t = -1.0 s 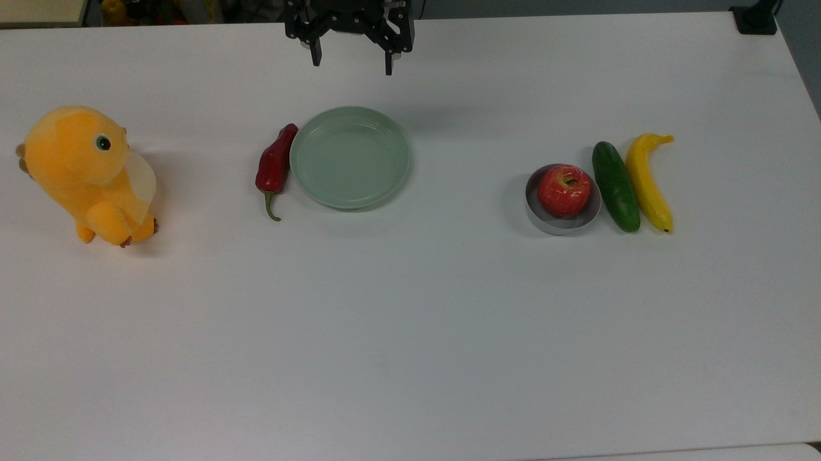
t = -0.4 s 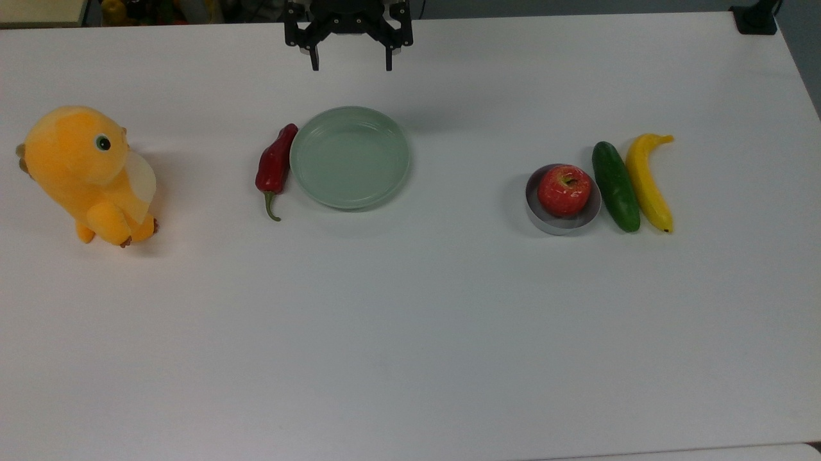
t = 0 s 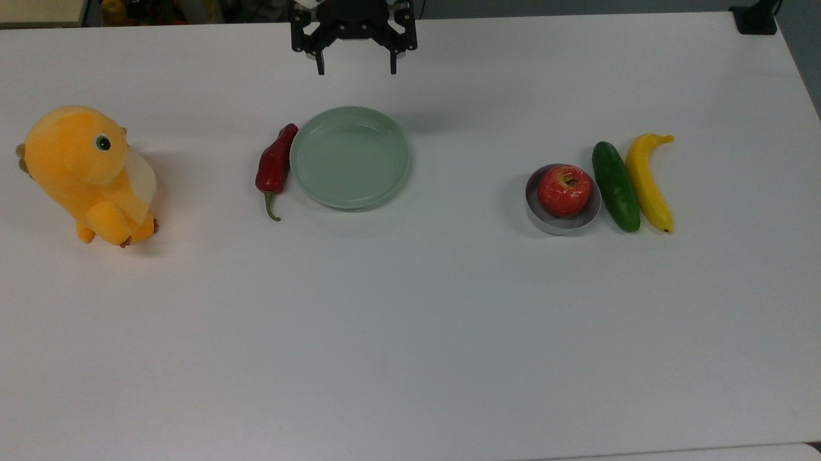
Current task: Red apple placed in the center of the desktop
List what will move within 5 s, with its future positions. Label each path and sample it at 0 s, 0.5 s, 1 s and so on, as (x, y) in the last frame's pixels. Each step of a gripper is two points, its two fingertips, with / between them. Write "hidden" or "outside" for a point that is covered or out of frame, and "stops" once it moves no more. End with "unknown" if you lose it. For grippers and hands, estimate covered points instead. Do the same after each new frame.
red apple: (564, 191) (564, 191) (564, 191) (564, 191) (564, 191) (564, 192) (563, 193) (602, 169) (544, 181) (482, 194) (448, 203)
gripper: (325, 69)/(390, 69) (379, 103)/(440, 98) (475, 133)/(533, 118) (537, 163)/(591, 148) (541, 188)/(592, 174) (547, 193)/(592, 180) (549, 196)/(587, 185) (586, 172)/(629, 160) (528, 178)/(577, 173) (460, 193)/(507, 193) (422, 202)/(467, 203)

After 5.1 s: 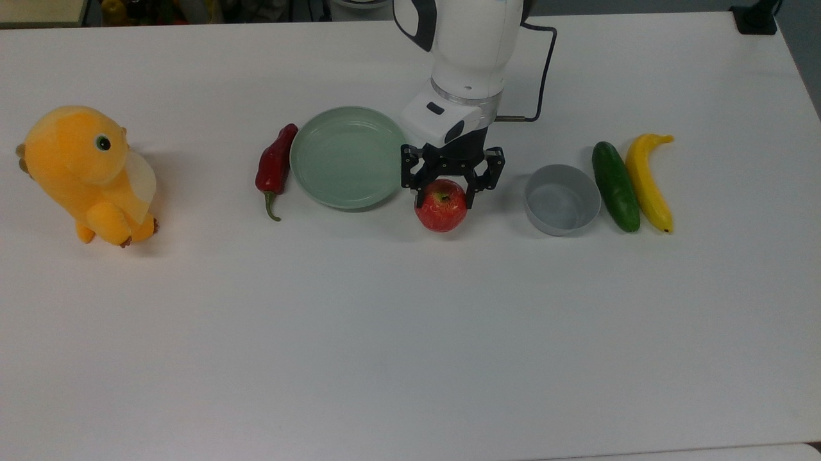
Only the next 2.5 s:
gripper: (422, 203)/(466, 204) (415, 200)/(468, 201) (410, 194)/(466, 197) (390, 157)/(448, 164) (335, 85)/(400, 101) (310, 64)/(376, 76)

